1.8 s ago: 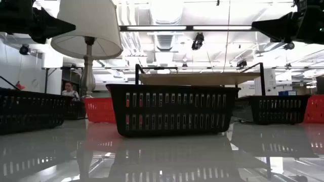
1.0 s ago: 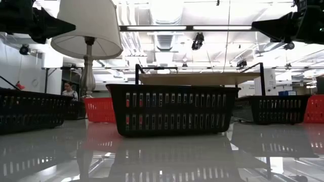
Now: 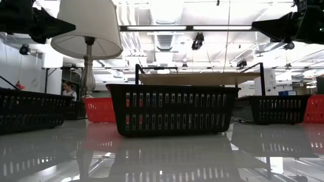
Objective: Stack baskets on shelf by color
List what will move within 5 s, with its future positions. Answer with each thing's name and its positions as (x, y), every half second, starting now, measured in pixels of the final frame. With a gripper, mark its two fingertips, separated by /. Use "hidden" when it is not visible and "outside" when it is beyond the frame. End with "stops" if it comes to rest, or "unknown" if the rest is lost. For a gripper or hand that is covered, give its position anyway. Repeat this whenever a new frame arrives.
robot's left gripper: (77, 29)/(77, 29) (77, 29)/(77, 29) (77, 29)/(77, 29) (77, 28)/(77, 28) (77, 30)/(77, 30) (80, 8)/(80, 8) outside outside outside outside outside
robot's right gripper: (247, 36)/(247, 36) (247, 36)/(247, 36) (247, 38)/(247, 38) (246, 38)/(246, 38) (246, 39)/(246, 39) (247, 39)/(246, 39) (248, 19)/(247, 19) (236, 6)/(236, 6) outside (181, 8)/(181, 8) (164, 40)/(164, 41)

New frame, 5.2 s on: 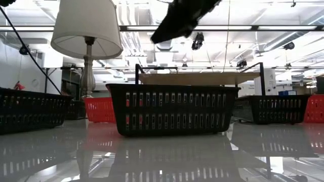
black slotted basket: hidden hidden hidden hidden (167, 72) (166, 65) (165, 58) (164, 66) (163, 68) stops
robot's right gripper: (152, 43)/(153, 44) (160, 85)/(161, 83) (163, 106)/(164, 103) (163, 104)/(163, 104) (166, 62)/(166, 62) (159, 26)/(159, 26) (164, 53)/(164, 53) (162, 61)/(162, 61) (161, 61)/(162, 60) (169, 48)/(169, 48) (185, 69)/(185, 69)

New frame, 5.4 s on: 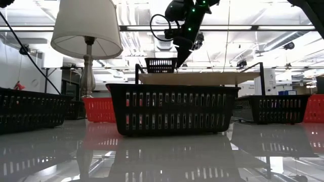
red slotted basket: (114, 110) (114, 110) (114, 110) (114, 110) (114, 110) (114, 110) (114, 110) (114, 110) (120, 97) (134, 69) (156, 30)
robot's right gripper: (179, 67)/(179, 67) (183, 61)/(183, 61) (167, 47)/(167, 47) (134, 48)/(134, 48) (133, 50)/(135, 51) (105, 56)/(112, 58) (100, 94)/(108, 92) (104, 107)/(109, 105) (112, 94)/(112, 94) (140, 57)/(140, 57) (170, 3)/(170, 3)

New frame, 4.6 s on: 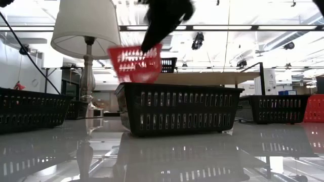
red slotted basket: (136, 66) (159, 24) (184, 15) (201, 34) (203, 54) (200, 63) (197, 65) (196, 67) stops
robot's right gripper: (145, 49)/(144, 49) (173, 0)/(173, 0) outside (210, 27)/(210, 27) (208, 47)/(208, 47) (204, 57)/(204, 57) (200, 60)/(200, 60) (200, 60)/(200, 60) (201, 61)/(200, 60) (201, 53)/(201, 53) (209, 31)/(208, 32)

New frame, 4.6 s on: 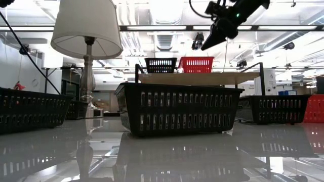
black slotted basket: (269, 110) (269, 110) (269, 110) (269, 110) (265, 110) (262, 110) stops
robot's right gripper: (201, 49)/(201, 48) (213, 30)/(212, 31) (269, 49)/(266, 52) (284, 80)/(275, 82) (294, 105)/(285, 104) (292, 108)/(290, 108) (288, 101)/(288, 101) (277, 88)/(268, 86) (279, 97)/(269, 95) (277, 105)/(269, 102) (271, 108)/(271, 107)

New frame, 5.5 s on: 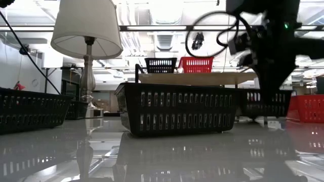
black slotted basket: (258, 104) (225, 57) (206, 21) (212, 27) (222, 47) (227, 54) (229, 62) (230, 64) (231, 66) stops
robot's right gripper: (265, 100)/(265, 100) (233, 39)/(233, 39) (208, 1)/(208, 1) (217, 26)/(217, 26) (226, 40)/(226, 40) (231, 48)/(231, 48) (232, 56)/(232, 56) (234, 60)/(234, 60) (236, 61)/(235, 61) (238, 61)/(236, 61) (240, 51)/(239, 52)

